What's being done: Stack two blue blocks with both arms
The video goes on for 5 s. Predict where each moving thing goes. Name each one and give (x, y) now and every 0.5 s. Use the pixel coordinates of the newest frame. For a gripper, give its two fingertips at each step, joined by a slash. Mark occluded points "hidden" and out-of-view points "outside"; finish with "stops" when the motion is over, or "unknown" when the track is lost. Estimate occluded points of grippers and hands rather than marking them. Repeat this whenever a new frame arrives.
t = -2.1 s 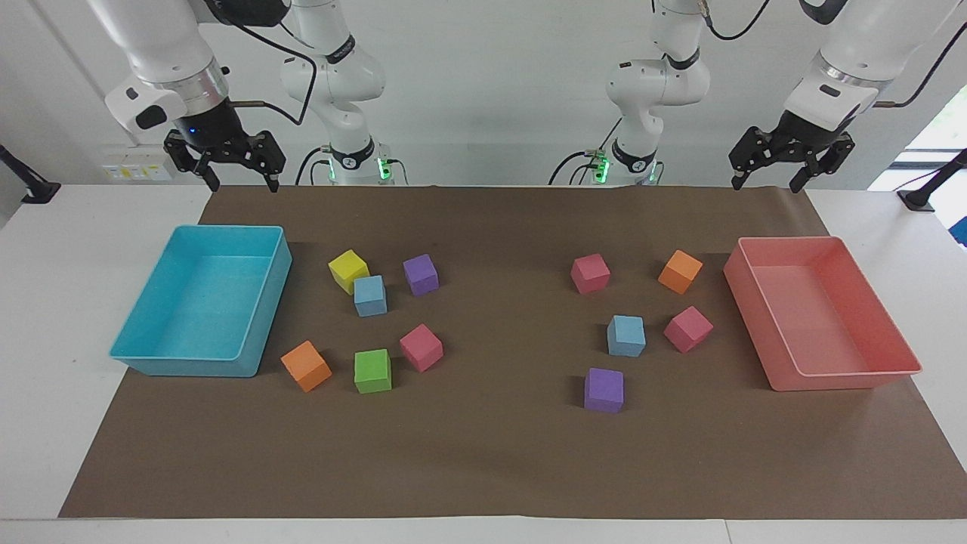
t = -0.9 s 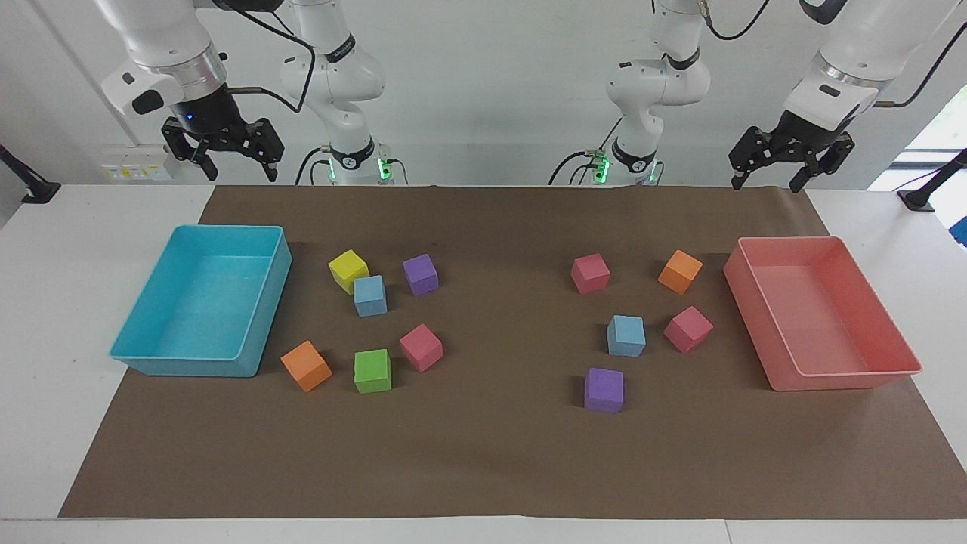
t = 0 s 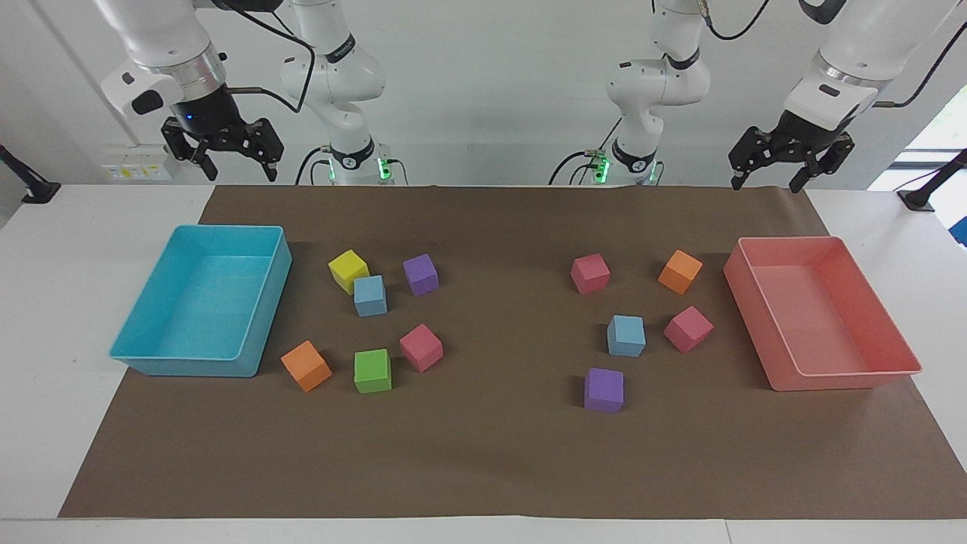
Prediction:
robot's right gripper: (215, 176)/(270, 177) (215, 176)/(270, 177) (215, 176)/(271, 177) (215, 176)/(270, 177) (216, 176)/(271, 177) (215, 176)/(270, 177) (218, 177)/(273, 178) (263, 214)/(317, 211) (307, 262)/(356, 257) (332, 288)/(376, 281) (341, 297)/(382, 291)

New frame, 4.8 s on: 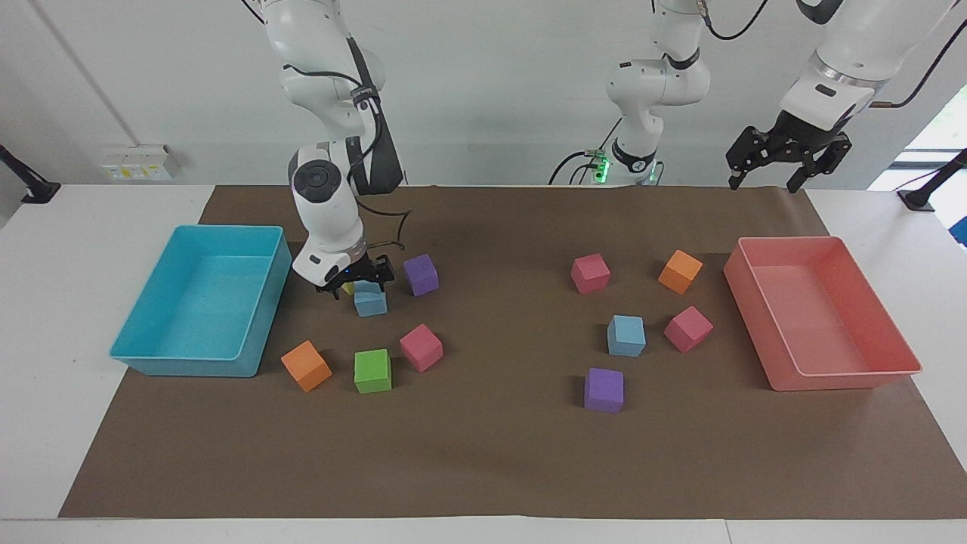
blue block: (370, 295) (370, 295) (370, 295) (370, 296) (368, 299) (365, 298) (378, 294) (414, 295) (498, 313) (511, 314) (515, 310)
robot's right gripper: (339, 297)/(380, 290) (344, 296)/(383, 290) (347, 296)/(386, 289) (348, 295)/(386, 289) (356, 296)/(379, 293) (353, 295)/(376, 292) (364, 289)/(389, 287) (422, 296)/(447, 295) (487, 308)/(510, 309) (499, 309)/(522, 309) (499, 304)/(521, 304)

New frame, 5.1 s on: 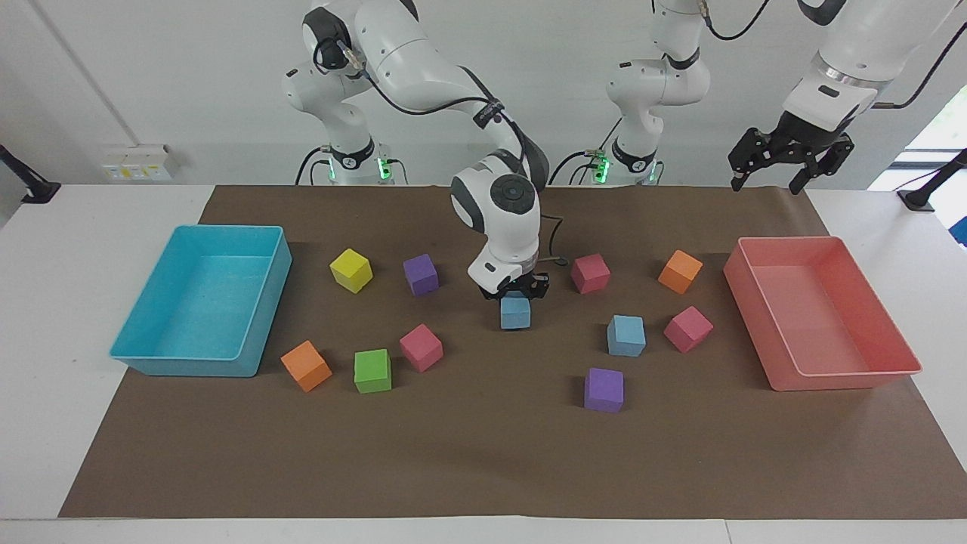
blue block: (626, 335) (626, 335) (626, 335) (626, 335) (626, 335) (626, 335) (626, 335) (626, 336) (628, 338) (622, 328) (549, 303)
robot's left gripper: (747, 189)/(803, 191) (739, 226)/(794, 228) (693, 273)/(746, 276) (638, 312)/(685, 315) (617, 331)/(660, 335) (612, 335)/(654, 339) (605, 333)/(646, 337) (608, 334)/(643, 338) (614, 337)/(640, 339) (579, 316)/(605, 316) (532, 303)/(559, 302)
robot's right gripper: (498, 304)/(520, 304) (496, 304)/(518, 302) (488, 301)/(526, 299) (470, 300)/(513, 299) (457, 304)/(497, 298) (456, 309)/(489, 299) (467, 308)/(484, 303) (477, 303)/(478, 303) stops

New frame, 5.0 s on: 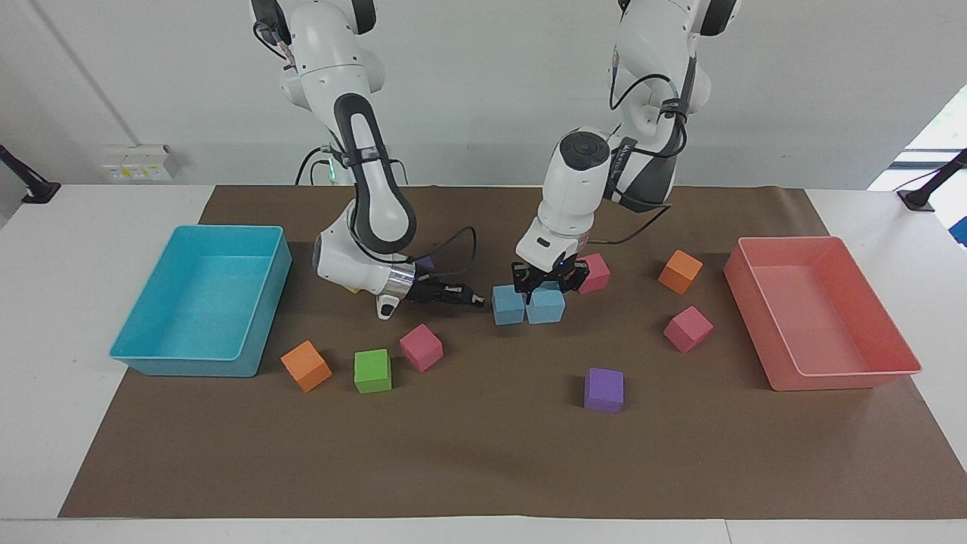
blue block: (545, 302) (525, 296) (512, 292) stops
robot's left gripper: (531, 303)/(558, 302) (508, 297)/(534, 296) (496, 292)/(522, 292) (497, 292)/(522, 292) (498, 292)/(523, 291) (496, 291)/(522, 290) stops

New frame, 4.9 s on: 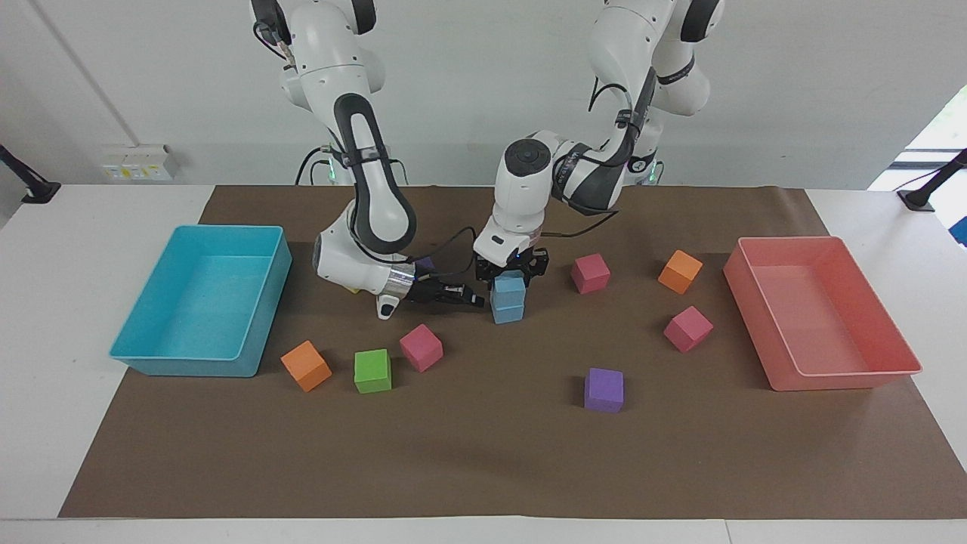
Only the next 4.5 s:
robot's left gripper: (490, 289)/(524, 286) (494, 288)/(536, 284) (576, 273)/(623, 272) (702, 233)/(756, 235) (737, 197)/(791, 201) (738, 196)/(792, 200) (743, 192)/(799, 196) stops
robot's right gripper: (482, 304)/(482, 304) (482, 304)/(482, 304) (476, 304)/(476, 304) (434, 304)/(448, 301) (364, 307)/(405, 298) (305, 298)/(353, 292) (245, 277)/(297, 276) (193, 207)/(248, 210) (194, 182)/(252, 184) (191, 165)/(249, 168)

